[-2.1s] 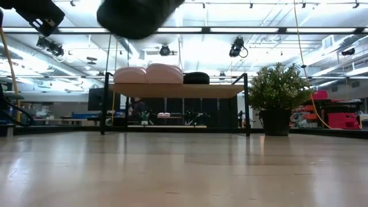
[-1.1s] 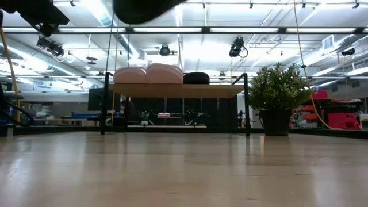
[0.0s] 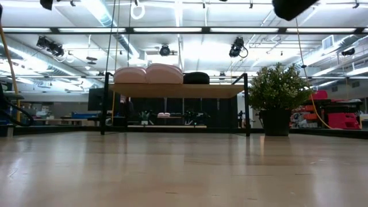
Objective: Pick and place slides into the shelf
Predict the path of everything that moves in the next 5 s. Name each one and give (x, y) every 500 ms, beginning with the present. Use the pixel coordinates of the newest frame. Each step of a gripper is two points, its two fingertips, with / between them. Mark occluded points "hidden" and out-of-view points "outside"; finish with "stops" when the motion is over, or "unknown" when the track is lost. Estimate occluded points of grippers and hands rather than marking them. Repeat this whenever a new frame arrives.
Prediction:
black slide sandal: hidden hidden hidden (212, 1) (209, 2) (207, 2) (205, 2) (205, 3) (206, 3) hidden (199, 4)

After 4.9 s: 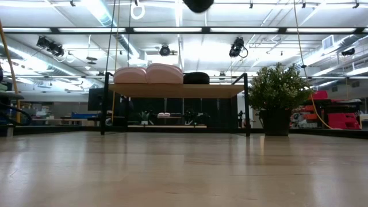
black slide sandal: (198, 3) (200, 7) (203, 10) (205, 13) (209, 6) (210, 4) hidden hidden hidden hidden hidden
robot's right gripper: outside outside (230, 12)/(227, 14) (239, 8)/(235, 4) (237, 15)/outside (239, 8)/outside outside outside outside outside outside

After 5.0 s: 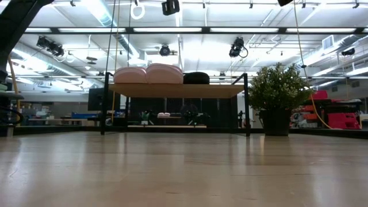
black slide sandal: hidden hidden (213, 9) (216, 14) (224, 39) (223, 56) (222, 56) (220, 55) (222, 58) (225, 67) (221, 69)
robot's left gripper: outside outside outside outside outside outside outside outside (155, 5)/(156, 5) (164, 2)/(165, 2) outside
robot's right gripper: outside outside outside outside (222, 19)/(221, 17) (220, 42)/(219, 40) (220, 41)/(219, 39) (220, 41)/(219, 39) (223, 44)/(221, 41) (226, 53)/(224, 51) (221, 68)/(219, 66)

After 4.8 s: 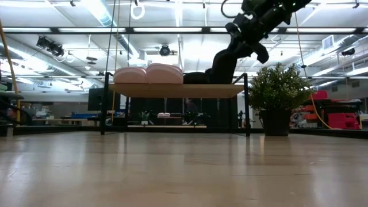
black slide sandal: (222, 70) (220, 69) (218, 69) (216, 68) (215, 66) (213, 64) (215, 69) (218, 74) stops
robot's left gripper: outside outside outside outside outside outside outside outside outside (168, 7)/(169, 7) (164, 38)/(164, 38)
robot's right gripper: (224, 59)/(222, 57) (218, 73)/(216, 71) (217, 62)/(215, 60) (214, 61)/(213, 59) (210, 56)/(209, 54) (209, 53)/(209, 53) (214, 57)/(212, 57) (221, 60)/(218, 62) (217, 57)/(214, 60) (215, 59)/(215, 59) (217, 54)/(217, 54)

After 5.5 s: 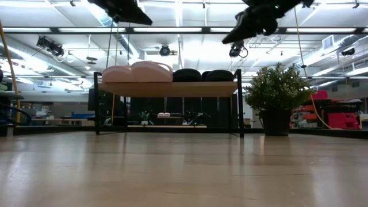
robot's left gripper: (152, 25)/(152, 25) (143, 9)/(143, 9) (128, 16)/(128, 16) (127, 13)/(126, 12) (130, 32)/(129, 31) (131, 31)/(131, 31) (132, 25)/(132, 25) (138, 23)/(138, 23) (136, 31)/(136, 31) (126, 32)/(126, 32) (108, 36)/(108, 36)
robot's right gripper: (221, 41)/(221, 41) (245, 39)/(245, 39) (264, 46)/(264, 46) (269, 28)/(269, 28) (277, 31)/(277, 31) (275, 33)/(275, 33) (271, 36)/(271, 36) (269, 31)/(269, 31) (268, 40)/(268, 40) (270, 44)/(270, 44) (273, 40)/(273, 40)

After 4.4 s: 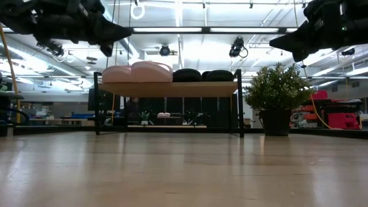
robot's left gripper: (130, 32)/(130, 32) (110, 38)/(110, 38) (107, 47)/(107, 46) (104, 41)/(104, 41) (103, 41)/(103, 41) (103, 42)/(103, 42) (102, 41)/(102, 41) (97, 17)/(97, 17) (91, 12)/(91, 12) (92, 22)/(92, 22) (91, 23)/(91, 23)
robot's right gripper: (269, 43)/(269, 43) (274, 41)/(274, 41) (273, 40)/(273, 40) (275, 42)/(275, 42) (282, 35)/(282, 35) (287, 44)/(287, 44) (288, 44)/(288, 44) (288, 46)/(288, 46) (288, 46)/(288, 46) (288, 46)/(288, 46) (289, 49)/(289, 49)

